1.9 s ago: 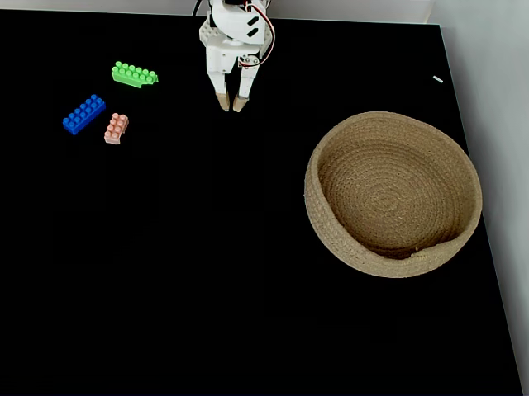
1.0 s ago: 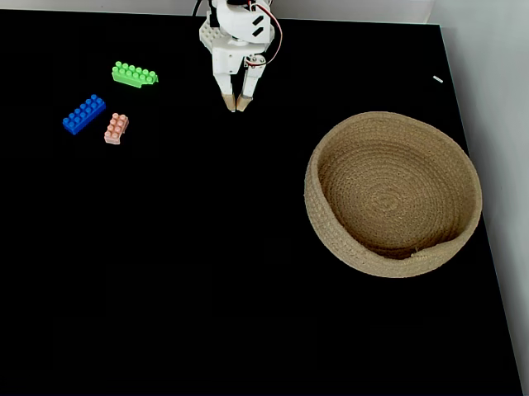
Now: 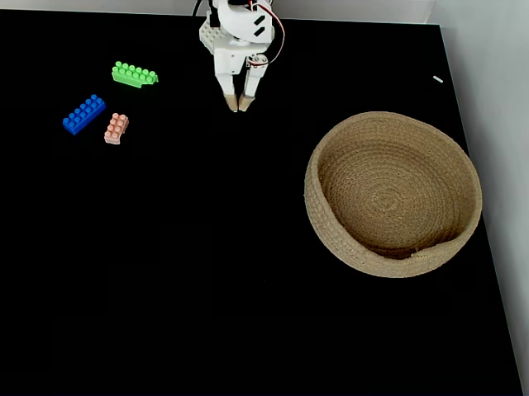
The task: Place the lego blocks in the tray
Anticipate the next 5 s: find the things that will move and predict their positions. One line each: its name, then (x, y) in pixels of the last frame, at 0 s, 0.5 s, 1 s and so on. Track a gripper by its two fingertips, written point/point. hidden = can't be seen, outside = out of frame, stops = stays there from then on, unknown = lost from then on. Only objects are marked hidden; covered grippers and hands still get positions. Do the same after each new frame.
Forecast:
green lego block: (135, 75) (135, 75) (135, 75) (135, 75) (135, 75) (135, 75) (133, 75) (135, 88) (165, 121) (270, 163) (376, 206)
white robot gripper: (236, 111)/(242, 111) (214, 116)/(242, 124) (188, 102)/(212, 119) (159, 76)/(164, 104) (141, 60)/(135, 94) (138, 63)/(128, 97) (134, 67)/(126, 90) (133, 81)/(131, 101) (153, 111)/(166, 129) (244, 140)/(275, 144) (335, 168)/(385, 159)

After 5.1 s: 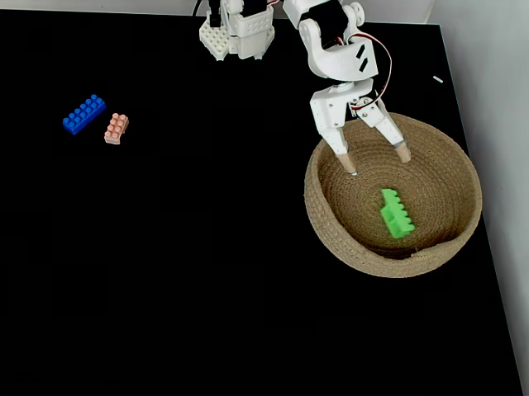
green lego block: (397, 215) (419, 215) stops
pink lego block: (117, 129) (117, 129) (117, 129) (117, 129) (117, 129) (116, 131) (136, 145) (250, 161) (364, 159) (364, 198) (364, 198)
white robot gripper: (354, 174)/(407, 162) (254, 165)/(299, 177) (108, 117)/(150, 142) (101, 114)/(145, 129) (102, 125)/(144, 135) (102, 130)/(132, 141) (128, 145)/(147, 156) (242, 161)/(263, 170) (351, 155)/(383, 157) (311, 153)/(364, 156) (143, 111)/(174, 137)

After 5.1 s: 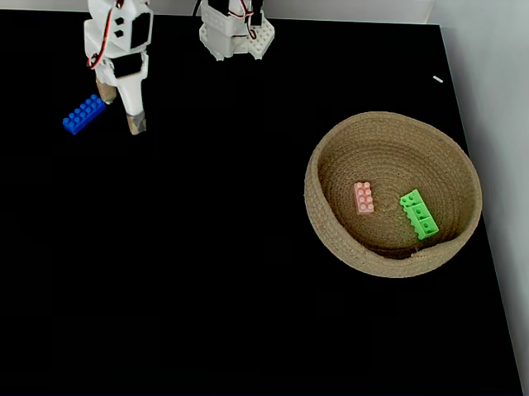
blue lego block: (84, 115) (84, 115) (83, 114) (82, 117) (102, 140) (191, 150) (280, 161) (351, 169) stops
white robot gripper: (109, 103)/(136, 134) (69, 74)/(101, 105) (71, 97)/(103, 122) (75, 111)/(90, 128) (96, 132)/(110, 150) (185, 138)/(216, 142) (275, 143)/(322, 133) (323, 144)/(371, 130) (236, 133)/(243, 133) (213, 120)/(220, 120) (219, 110)/(226, 111)

